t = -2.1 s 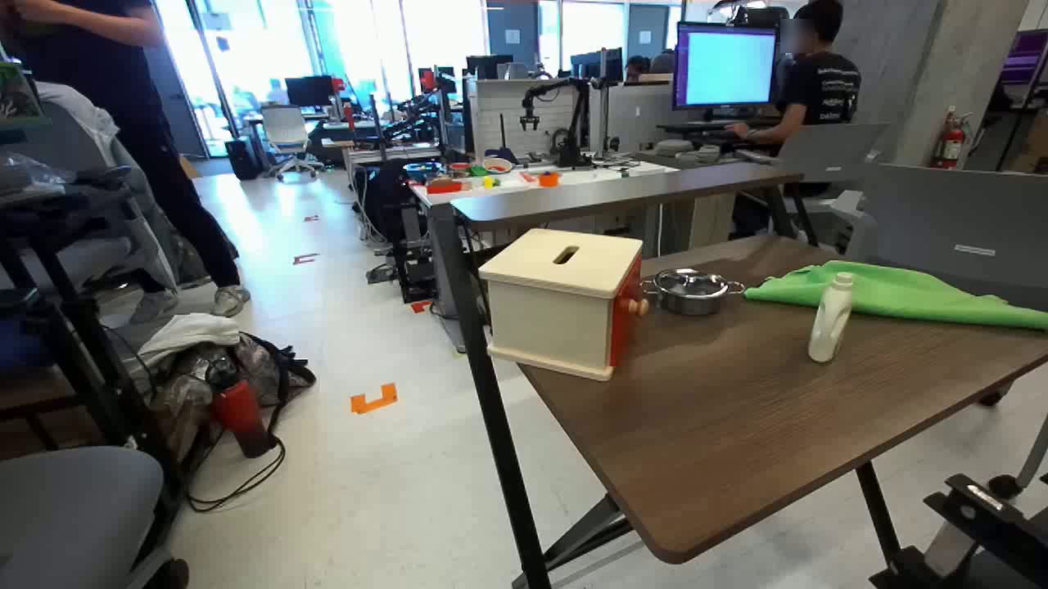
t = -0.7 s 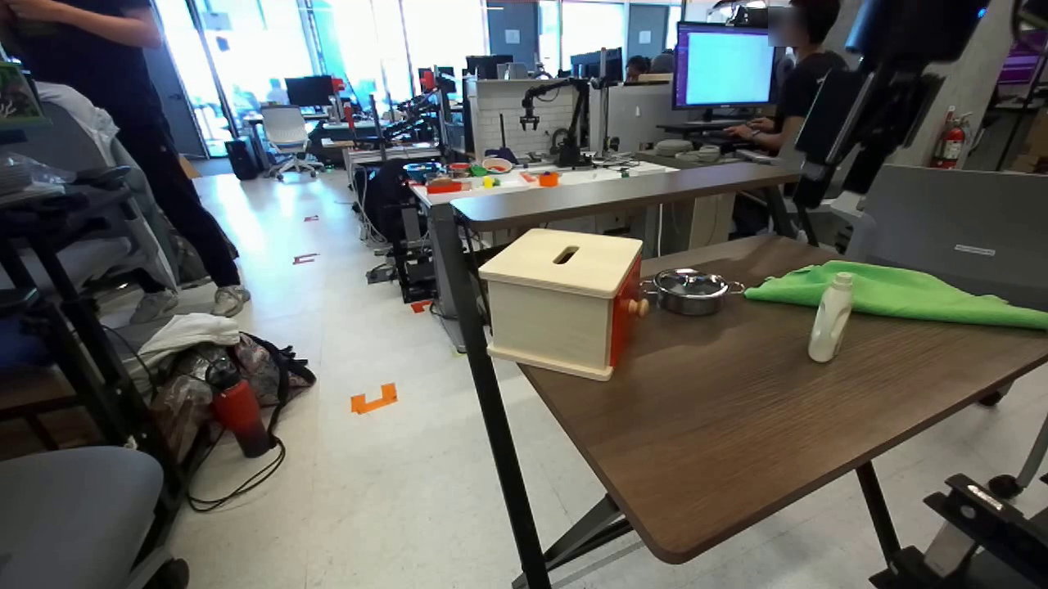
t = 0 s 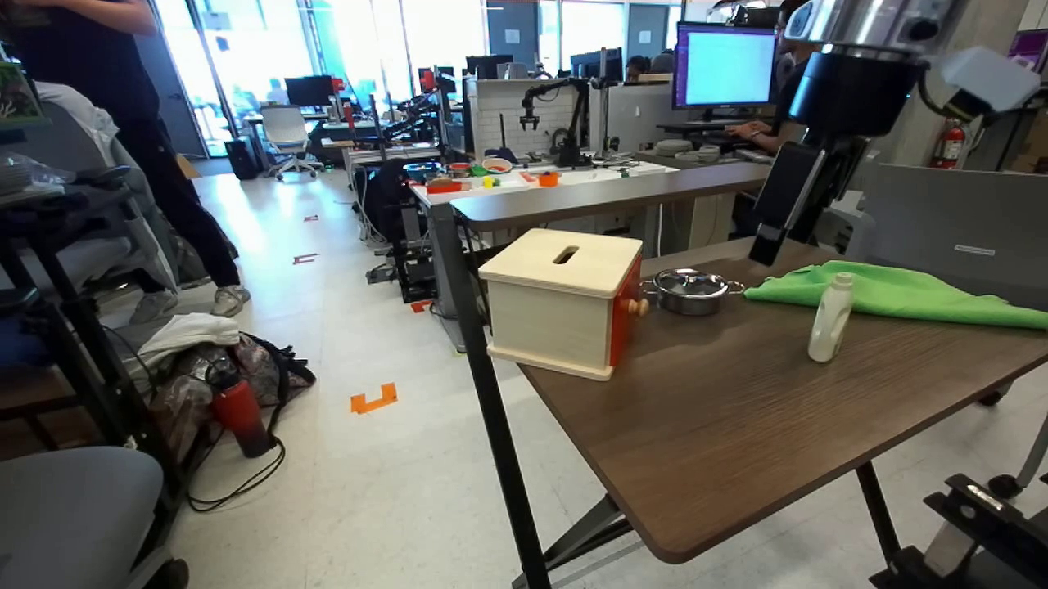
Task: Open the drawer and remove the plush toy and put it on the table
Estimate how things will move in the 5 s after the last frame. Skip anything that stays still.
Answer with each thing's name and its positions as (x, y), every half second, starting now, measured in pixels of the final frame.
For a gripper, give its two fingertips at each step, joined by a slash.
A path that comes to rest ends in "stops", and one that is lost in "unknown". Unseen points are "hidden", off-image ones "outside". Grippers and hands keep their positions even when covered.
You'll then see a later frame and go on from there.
gripper: (795, 240)/(763, 262) (776, 238)/(743, 265) (693, 281)/(678, 315) (662, 278)/(672, 312) (662, 279)/(673, 313) (661, 280)/(659, 314) (651, 288)/(641, 322) (644, 305)/(634, 327) (630, 323)/(626, 331) (634, 336)/(634, 336) (662, 346)/(662, 346)

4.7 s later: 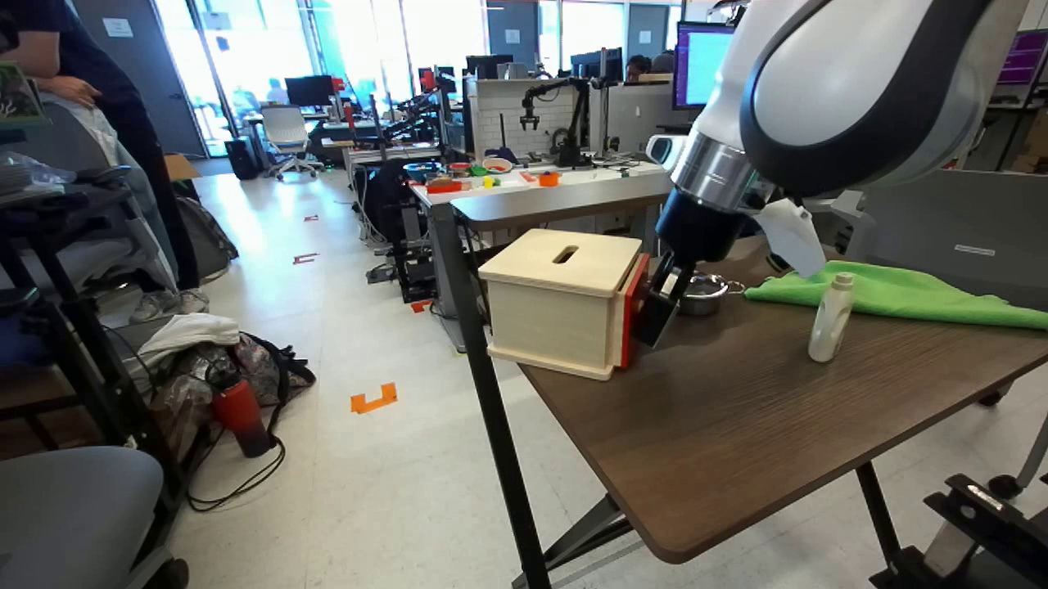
wooden drawer with red front: (591, 306) (602, 307) (603, 308) (603, 308) (603, 308) (603, 308) (601, 308) (600, 308) (608, 309) (630, 314) (655, 320)
brown plush toy: hidden (617, 283) (617, 283) (617, 283) (617, 283) (617, 283) (617, 283) (616, 283) (621, 285) (643, 288) (667, 294)
gripper: (640, 339)/(640, 339) (681, 351)/(681, 351) (730, 348)/(728, 358) (717, 304)/(706, 334) (701, 286)/(682, 323) (687, 282)/(666, 316) (668, 306)/(658, 321) (661, 311)/(654, 322) (667, 313)/(660, 323) (689, 319)/(683, 330) (717, 328)/(712, 340)

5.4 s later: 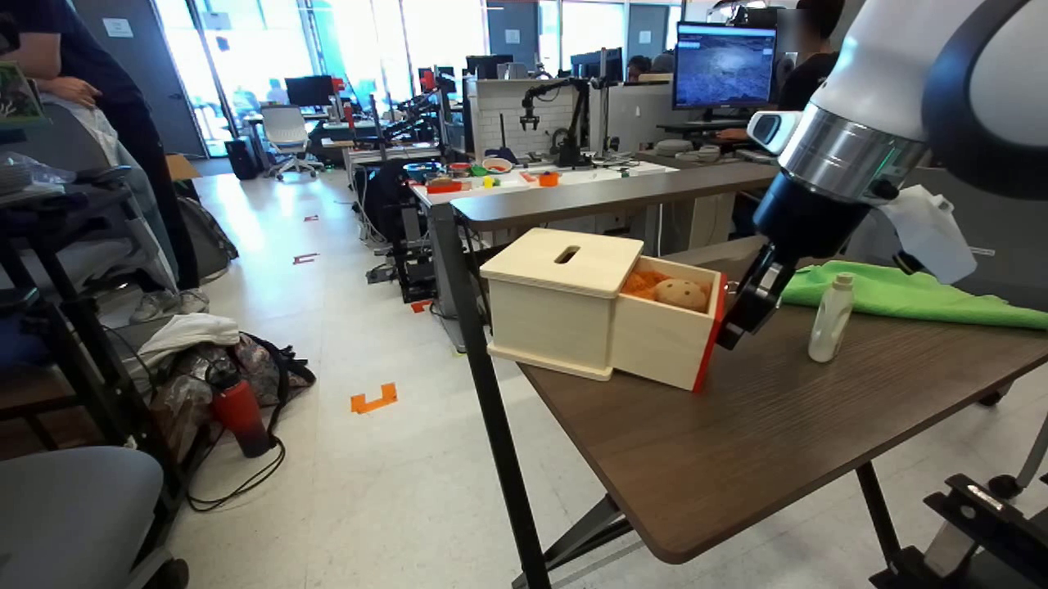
brown plush toy: (680, 296) (680, 296) (681, 296) (681, 296) (681, 296) (681, 296) (682, 296) (683, 296) (719, 282) (765, 265) (811, 248)
gripper: (727, 332)/(722, 344) (738, 327)/(727, 355) (744, 250)/(731, 289) (730, 229)/(709, 263) (725, 241)/(687, 267) (714, 269)/(667, 290) (695, 283)/(652, 298) (679, 293)/(659, 299) (655, 261)/(649, 262) (698, 209)/(692, 210) (798, 235)/(792, 236)

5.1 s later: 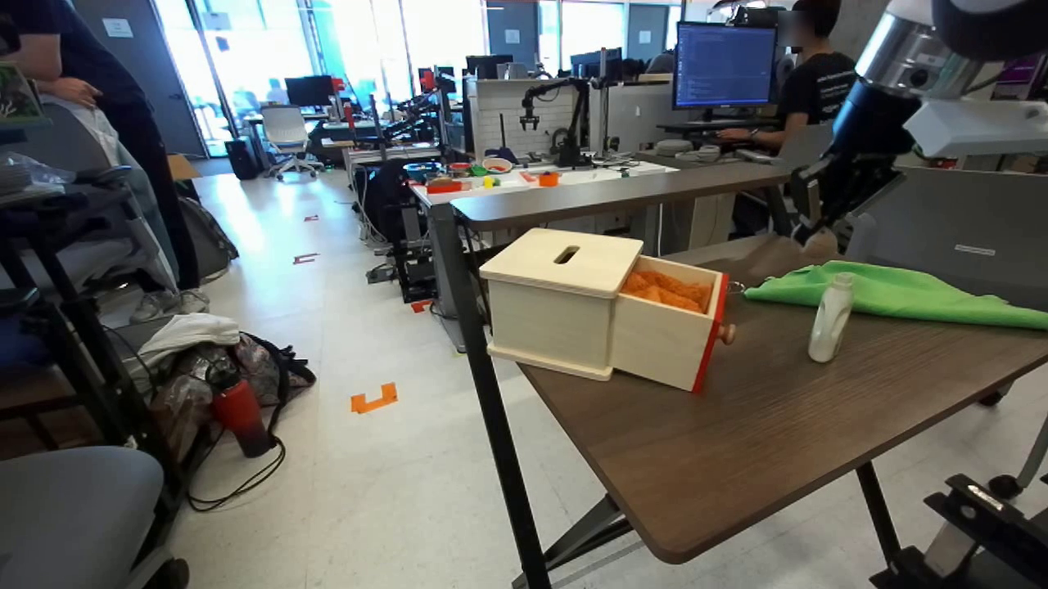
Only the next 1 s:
brown plush toy: (817, 245) (868, 301) (873, 304)
gripper: (810, 242)/(804, 243) (868, 299)/(848, 302) (868, 301)/(858, 302)

